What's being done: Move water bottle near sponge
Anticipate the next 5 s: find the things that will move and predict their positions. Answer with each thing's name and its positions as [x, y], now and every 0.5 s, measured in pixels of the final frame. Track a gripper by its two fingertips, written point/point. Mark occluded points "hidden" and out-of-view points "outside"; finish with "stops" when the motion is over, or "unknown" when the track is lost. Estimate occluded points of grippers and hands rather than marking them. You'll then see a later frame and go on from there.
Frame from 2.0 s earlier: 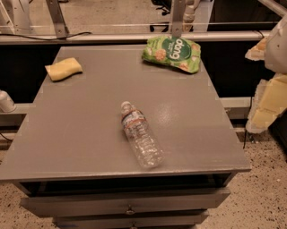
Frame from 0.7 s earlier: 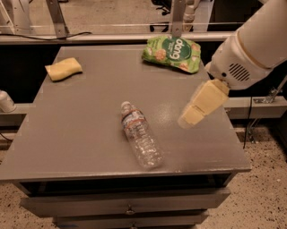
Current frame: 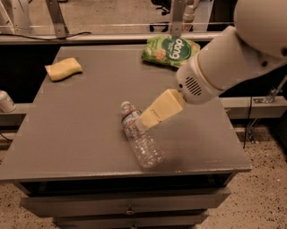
clear plastic water bottle: [142, 135] [142, 135] [142, 135] [145, 132] [153, 122] [168, 98] [173, 87] [168, 83] [155, 71] [135, 62] [115, 60]
robot gripper with yellow fingers: [140, 125]/[181, 78] [119, 134]/[164, 93] [109, 141]/[158, 106] [120, 138]/[155, 113] [138, 127]/[150, 113] [153, 104]/[164, 91] [157, 93]/[169, 80] [151, 89]/[164, 76] [140, 76]/[153, 64] [122, 65]/[134, 55] [101, 61]/[115, 54]

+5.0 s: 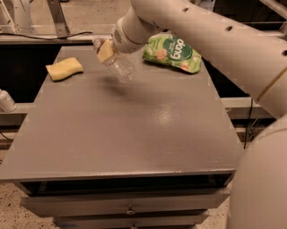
clear plastic water bottle: [115, 60] [108, 64] [101, 67] [97, 70] [97, 69] [96, 69] [96, 70] [100, 68] [104, 67] [101, 68] [100, 68]
robot gripper with yellow fingers: [101, 61]/[115, 54] [95, 62]/[113, 58] [90, 64]/[110, 63] [85, 64]/[108, 66] [85, 64]/[108, 67] [80, 61]/[110, 67] [69, 54]/[114, 68] [69, 52]/[117, 67] [70, 51]/[119, 67] [65, 45]/[115, 61] [58, 41]/[110, 59]

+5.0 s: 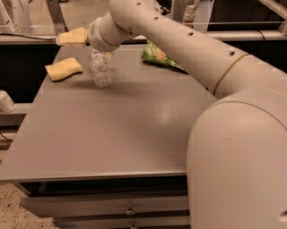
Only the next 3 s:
robot gripper with yellow fingers: [58, 41]/[110, 59] [57, 40]/[109, 59] [64, 44]/[114, 64] [85, 47]/[133, 63] [107, 50]/[152, 62] [127, 54]/[171, 63] [144, 61]/[187, 66]

